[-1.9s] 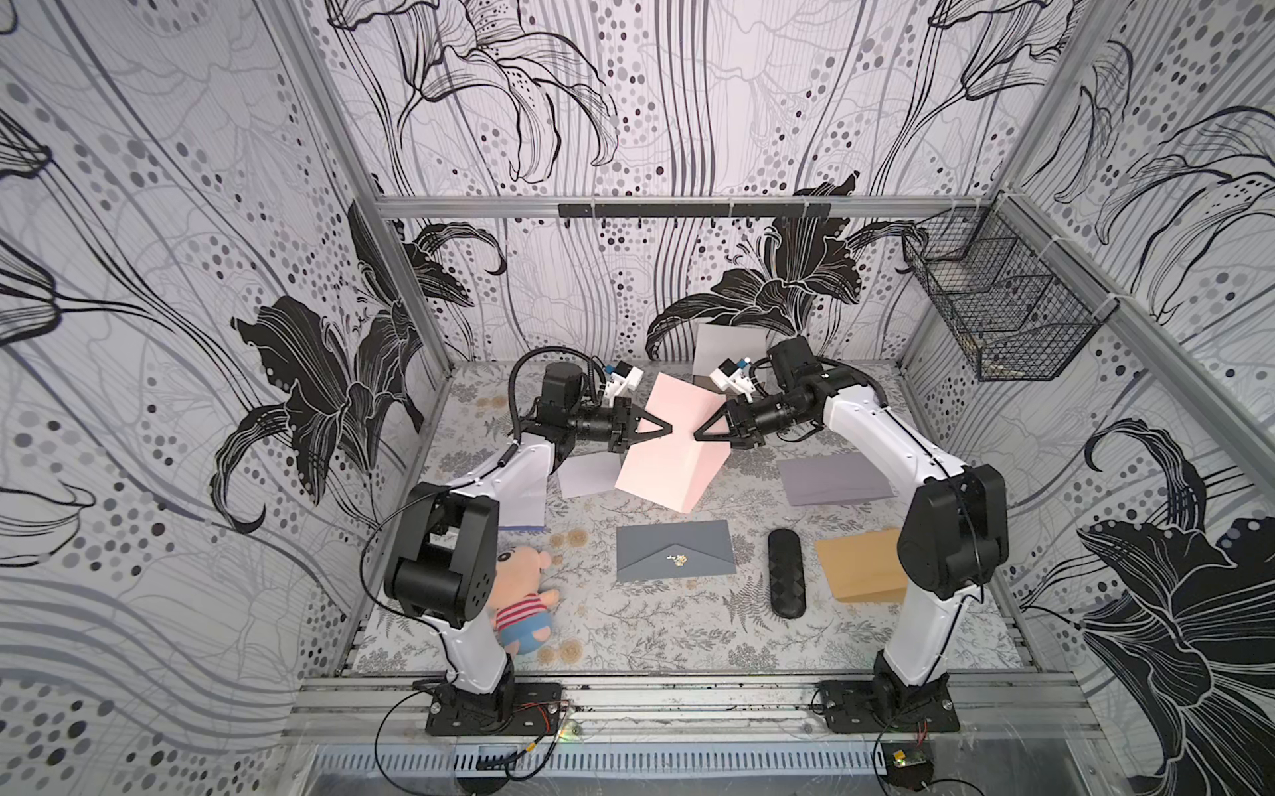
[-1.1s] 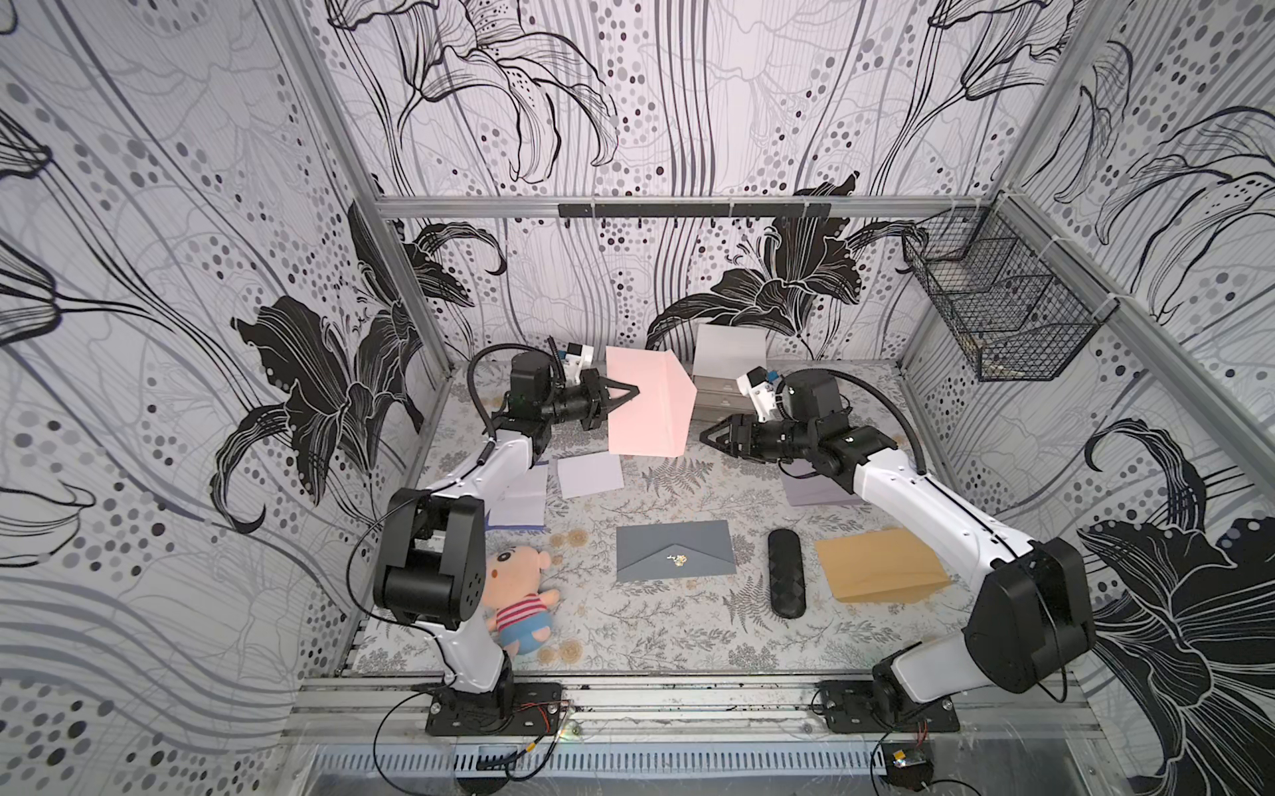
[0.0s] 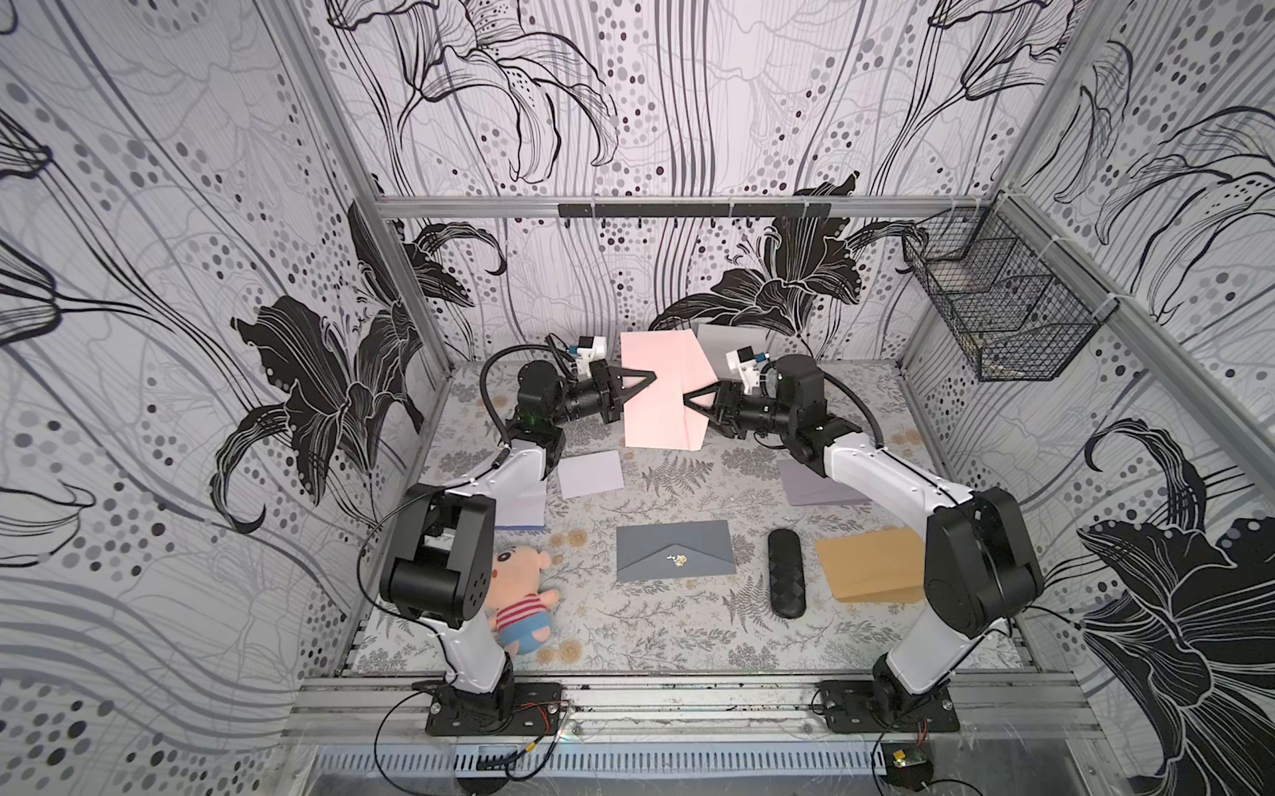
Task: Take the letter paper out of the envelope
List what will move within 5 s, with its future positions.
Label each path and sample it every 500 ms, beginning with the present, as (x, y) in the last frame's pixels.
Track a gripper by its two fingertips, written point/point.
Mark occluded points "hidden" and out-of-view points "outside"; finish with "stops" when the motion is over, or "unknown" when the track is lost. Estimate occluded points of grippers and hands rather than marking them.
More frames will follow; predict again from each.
pink envelope: (665, 390) (669, 392) (687, 398) (692, 398) (696, 398) (701, 398) (708, 400) (710, 404) (711, 414) (737, 419) (803, 407)
cream and tan letter paper: hidden hidden hidden hidden hidden hidden hidden hidden (717, 390) (728, 374) (698, 359)
robot's left gripper: (655, 376)/(655, 375) (658, 377)/(658, 376) (654, 396)/(658, 378) (697, 377)/(713, 367) (694, 391)/(714, 382) (697, 396)/(711, 390) (701, 394)/(706, 392) (703, 396)/(704, 395) (710, 399)/(711, 399) (722, 376)/(722, 376) (687, 358)/(688, 357)
robot's right gripper: (682, 399)/(691, 410) (683, 405)/(686, 414) (699, 410)/(700, 411) (717, 409)/(717, 409) (715, 412)/(716, 412) (712, 415)/(713, 414) (711, 418)/(712, 418) (712, 421)/(713, 421) (718, 433)/(719, 432) (741, 431)/(742, 431) (815, 410)/(816, 410)

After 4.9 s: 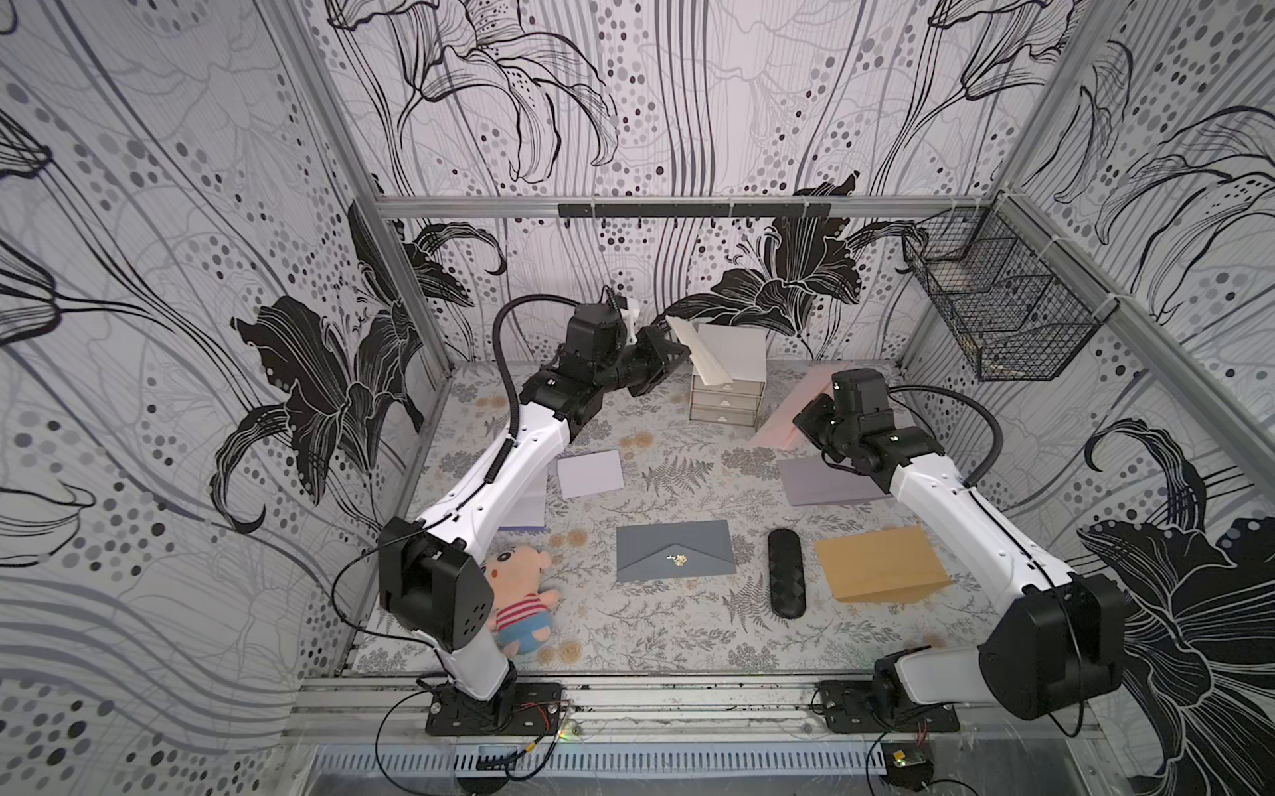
cream and tan letter paper: (699, 352) (695, 384) (697, 380) (699, 378) (703, 372) (706, 376) (709, 380) stops
robot's left gripper: (689, 352)/(690, 352) (683, 382)/(683, 382) (684, 380)/(684, 379) (687, 384)/(687, 383) (686, 368)/(686, 368) (688, 371)/(688, 370) (689, 373)/(689, 372) stops
robot's right gripper: (803, 418)/(804, 419) (830, 398)/(830, 398) (817, 414)/(817, 415) (820, 410)/(819, 435) (798, 369)/(808, 399) (749, 393)/(758, 420) (741, 389)/(746, 412) (745, 383)/(749, 404) stops

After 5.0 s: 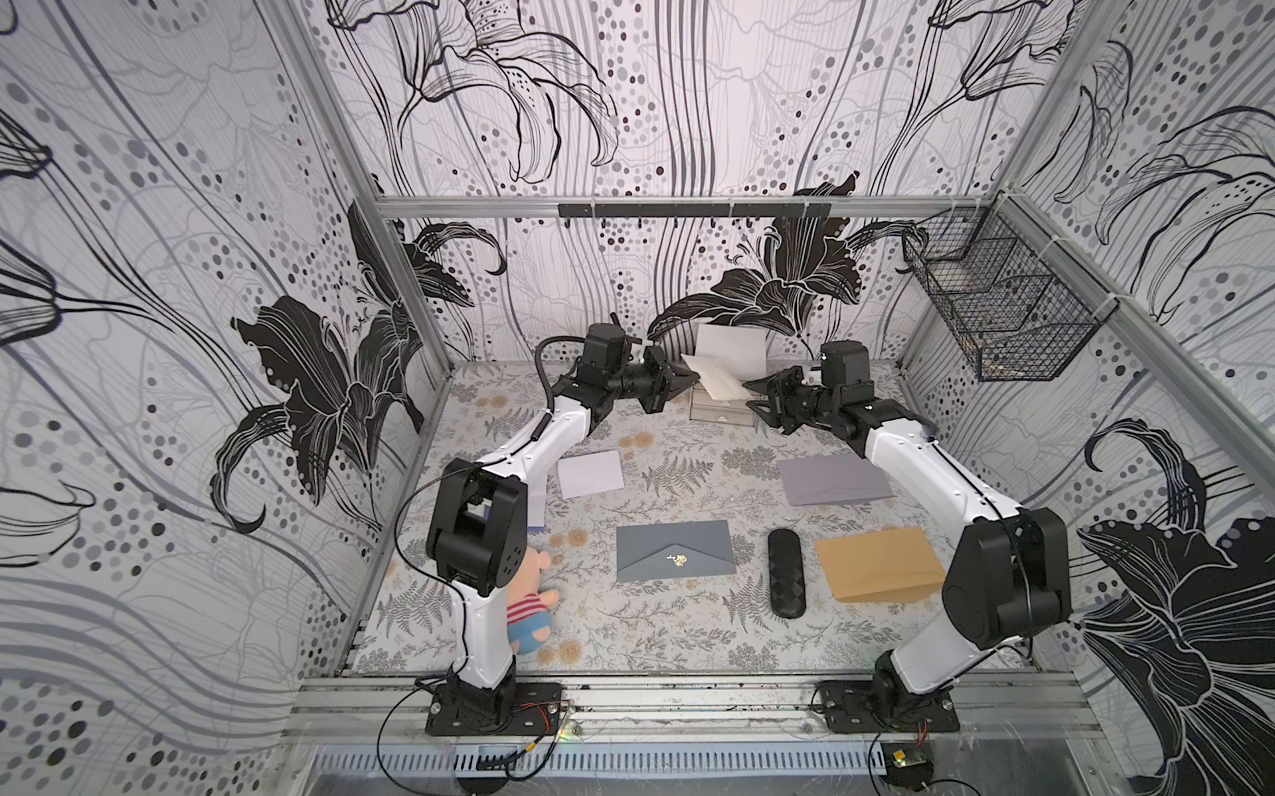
cream and tan letter paper: (717, 380) (717, 387) (718, 389) (719, 391) (722, 392) (726, 392) (728, 387) (730, 378) (714, 370) (678, 388) (661, 401)
robot's left gripper: (697, 377)/(697, 376) (698, 385)/(698, 384) (699, 388)/(699, 388) (698, 389)/(699, 388) (702, 390)/(702, 389) (703, 393)/(703, 393) (712, 389)/(713, 388) (716, 392)/(716, 391) (659, 386)/(667, 360) (616, 417)/(629, 387) (624, 441)/(636, 414)
robot's right gripper: (745, 384)/(748, 402) (750, 392)/(751, 399) (752, 403)/(757, 417) (753, 405)/(759, 421) (749, 399)/(755, 416) (747, 400)/(750, 415) (740, 388)/(741, 400) (730, 388)/(731, 389) (709, 383)/(709, 383) (671, 418)/(672, 417) (666, 433)/(666, 432)

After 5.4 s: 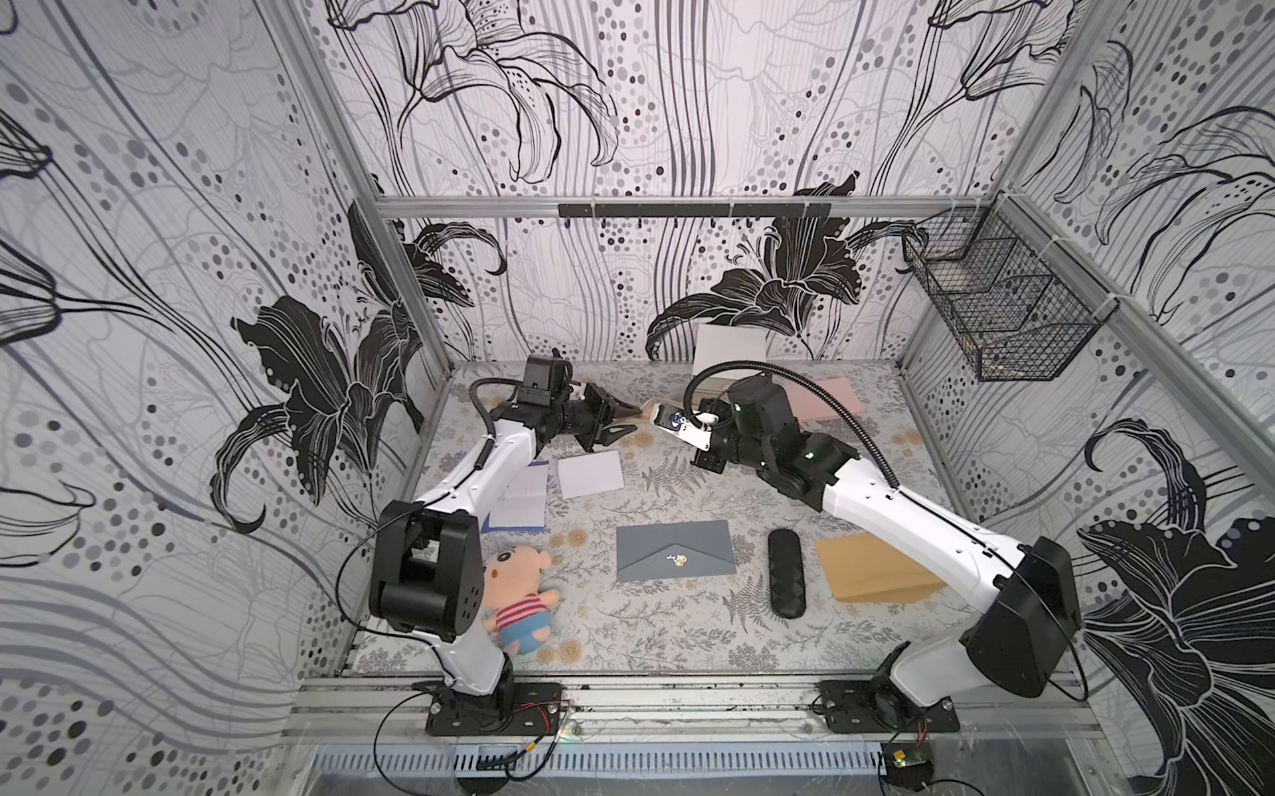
cream and tan letter paper: (655, 416) (652, 416) (653, 412) (669, 393) (675, 389) (651, 395) (590, 405) (553, 418) (541, 420) (539, 413) (542, 403)
robot's left gripper: (636, 426)/(640, 411) (643, 412)/(643, 411) (644, 397)/(644, 396) (645, 372)/(645, 371) (655, 356)/(655, 356) (654, 359)/(654, 358) (569, 354)/(570, 354) (525, 393)/(526, 393) (509, 397)/(510, 397) (502, 403)/(513, 402) (487, 395)/(502, 393)
robot's right gripper: (672, 426)/(673, 425) (673, 427)/(673, 426) (668, 453)/(673, 442) (715, 405)/(734, 405) (696, 385)/(703, 403) (690, 400)/(698, 415) (709, 417)/(726, 427) (712, 423)/(730, 432) stops

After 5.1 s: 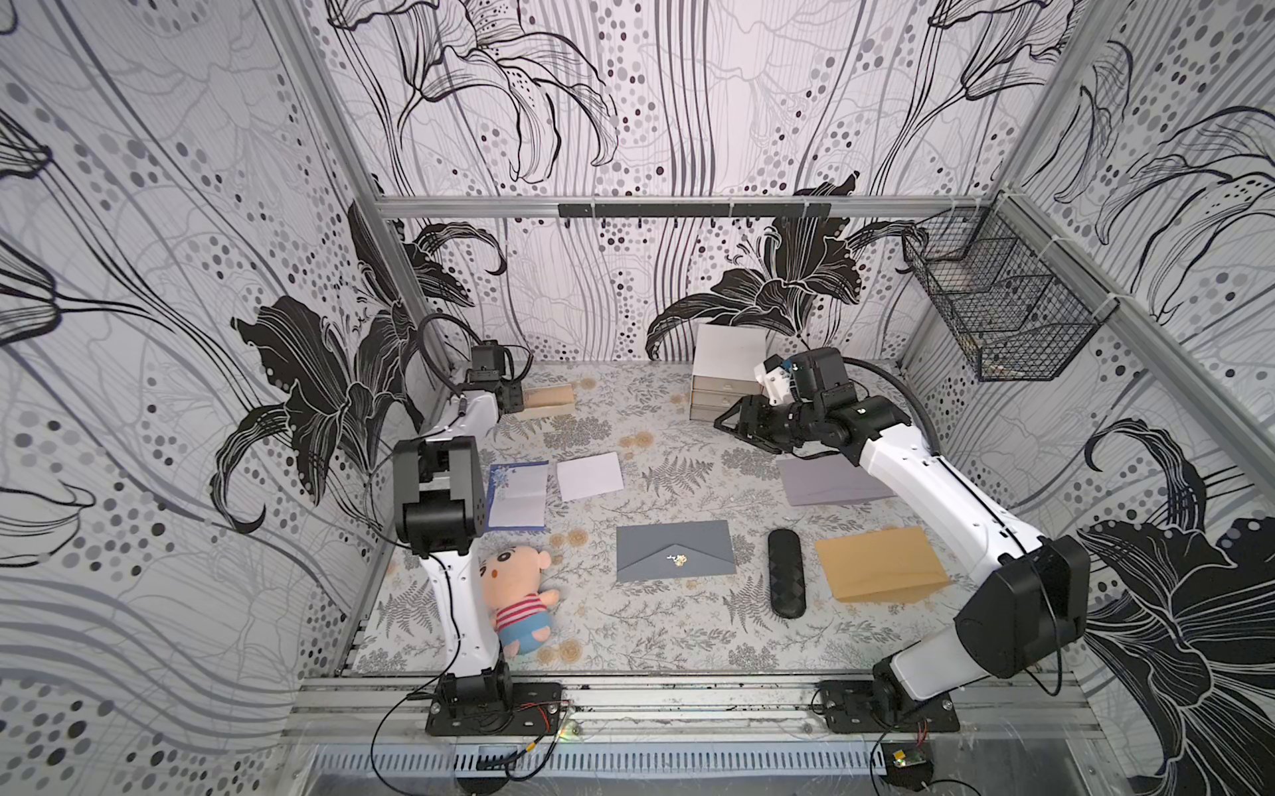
cream and tan letter paper: (542, 402) (550, 408) (554, 411) (564, 410) (580, 404) stops
robot's left gripper: (489, 398)/(505, 397) (508, 426)/(520, 422) (516, 436)/(528, 431) (547, 444)/(555, 433) (578, 441)/(583, 428) (559, 447)/(573, 422) (547, 479)/(572, 451) (546, 487)/(563, 458) stops
robot's right gripper: (716, 423)/(735, 433) (721, 426)/(740, 436) (721, 434)/(740, 443) (720, 434)/(739, 444) (724, 435)/(743, 444) (725, 436)/(744, 446) (718, 445)/(737, 452) (627, 471)/(643, 469) (613, 455)/(626, 452) (603, 455)/(610, 454) (616, 475)/(617, 475)

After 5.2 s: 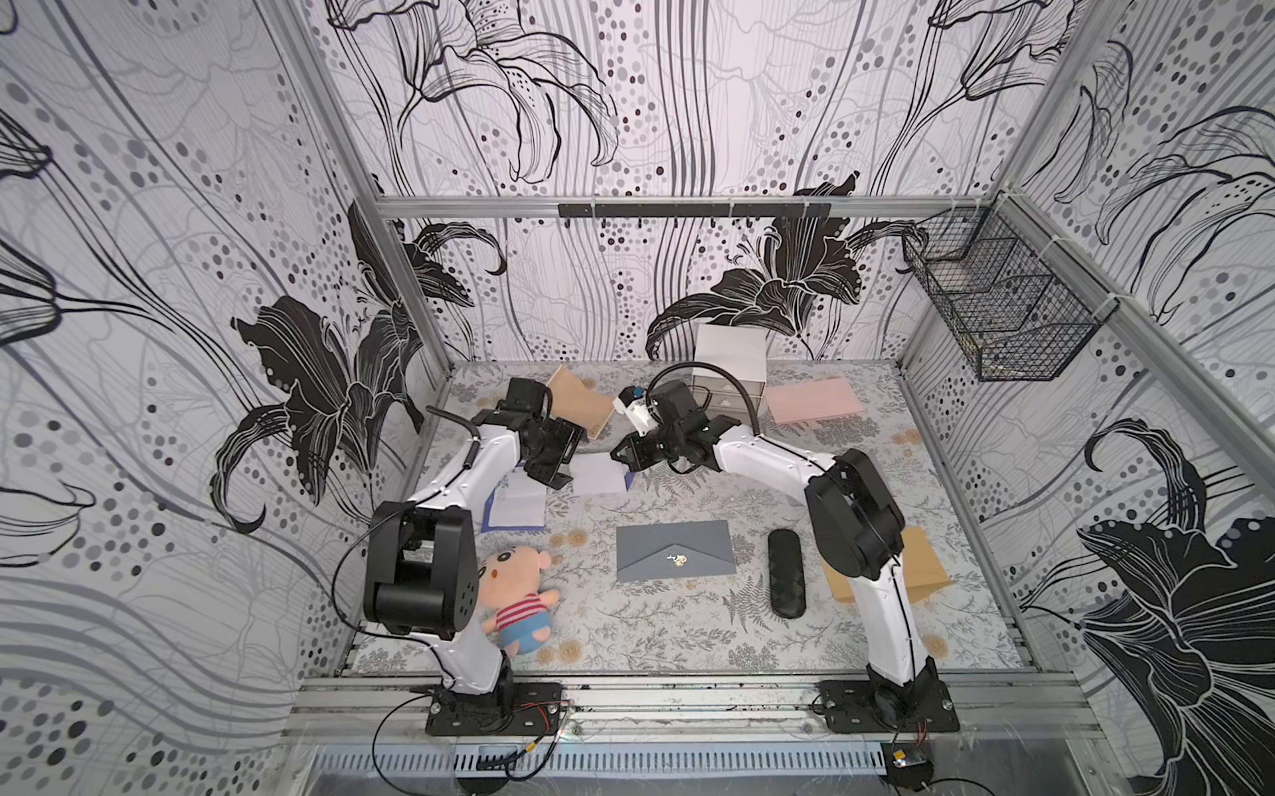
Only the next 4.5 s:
white letter paper with blue border: (600, 474) (614, 453) (614, 446) (635, 438) (661, 443) (656, 441) stops
robot's left gripper: (572, 478)/(588, 443) (589, 464)/(602, 427) (592, 460)/(599, 442) (608, 433)/(608, 433) (642, 422)/(643, 422) (630, 423)/(643, 419) (603, 424)/(630, 418) (602, 428)/(628, 418) (621, 530)/(642, 510) (618, 554)/(639, 533)
robot's right gripper: (614, 454)/(614, 454) (609, 446)/(609, 446) (604, 447)/(604, 446) (619, 453)/(632, 438) (706, 443)/(725, 435) (724, 464)/(747, 456) (726, 466)/(753, 459) (724, 478)/(748, 470) (691, 535)/(708, 526) (673, 545)/(684, 536)

